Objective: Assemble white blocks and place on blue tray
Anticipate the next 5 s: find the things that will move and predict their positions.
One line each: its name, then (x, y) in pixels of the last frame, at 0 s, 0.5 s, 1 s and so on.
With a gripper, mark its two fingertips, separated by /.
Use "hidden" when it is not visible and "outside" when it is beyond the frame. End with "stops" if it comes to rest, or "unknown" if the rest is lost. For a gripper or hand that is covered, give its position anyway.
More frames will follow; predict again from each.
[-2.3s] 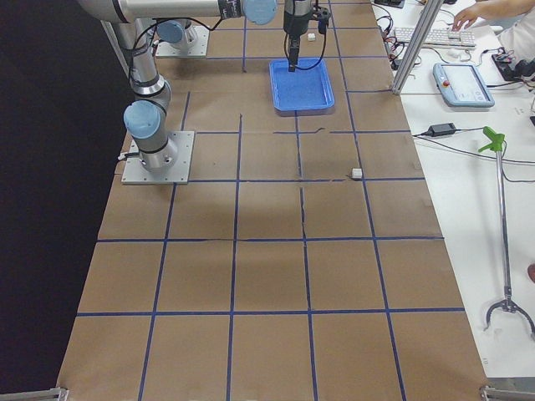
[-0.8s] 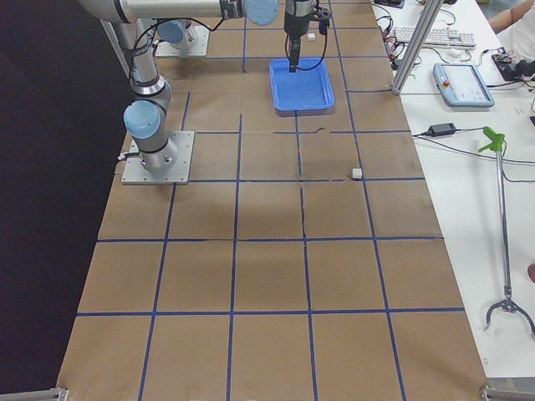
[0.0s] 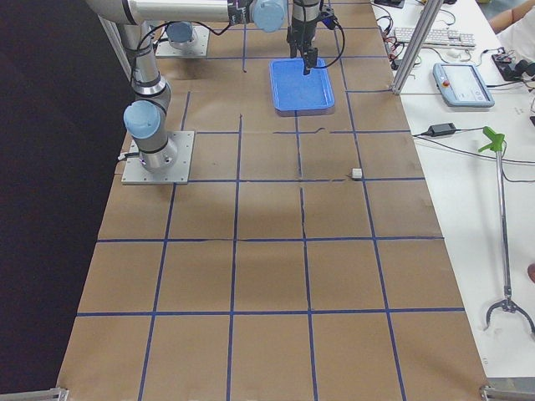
white block: hidden hidden hidden (311, 36) (312, 35) (312, 34) (312, 43) (311, 58) (302, 71) (298, 78) (296, 81)
robot's left gripper: outside/(303, 7) (310, 12)/(316, 21) (311, 25)/(317, 34) (310, 29)/(313, 39) (309, 32)/(310, 40) (311, 33)/(311, 37) (316, 38)/(314, 41) (313, 57)/(306, 59) (303, 73)/(296, 73) (300, 80)/(293, 80) (303, 82)/(291, 82)
robot's right gripper: (294, 59)/(306, 74) (300, 74)/(322, 85) (321, 97)/(347, 99) (346, 129)/(370, 125) (350, 153)/(374, 151) (349, 165)/(372, 165) (344, 171)/(367, 170) (343, 172)/(363, 171) (350, 171)/(359, 171) (354, 164)/(363, 164) (350, 139)/(359, 138)

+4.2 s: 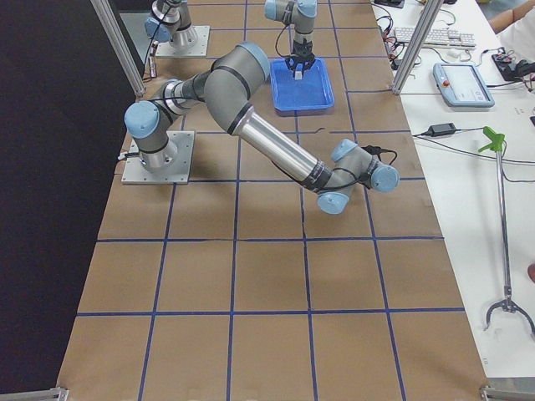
robot's left gripper: (302, 75)/(294, 75) (300, 82)/(293, 82) (306, 77)/(290, 78) (306, 48)/(287, 48) (301, 12)/(283, 17) outside outside outside stops
robot's right gripper: (351, 170)/(359, 170) (355, 157)/(364, 156) (344, 130)/(353, 129) (318, 107)/(328, 106) (309, 96)/(318, 96) (306, 79)/(314, 79) (301, 77)/(309, 77) (299, 85)/(306, 85) (295, 87)/(302, 87) (293, 87)/(300, 87) (291, 86)/(298, 86)

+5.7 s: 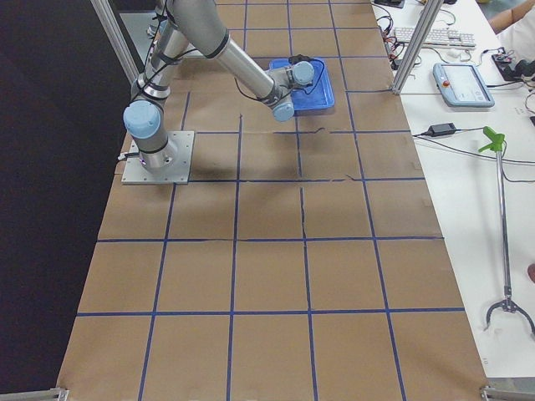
robot's right gripper: (291, 86)/(298, 86) (291, 86)/(298, 86) (291, 86)/(298, 86) (292, 85)/(300, 86) (293, 85)/(300, 86) (292, 85)/(300, 86) (291, 83)/(305, 84) (298, 75)/(317, 79) (299, 68)/(316, 78) (303, 69)/(315, 85) (299, 61)/(302, 79)

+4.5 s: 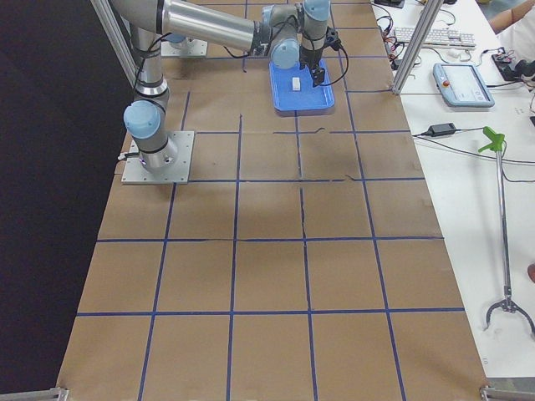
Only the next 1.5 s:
robot's right gripper: (303, 69)/(315, 85) (299, 61)/(302, 79) (293, 49)/(294, 66) (292, 49)/(292, 66)

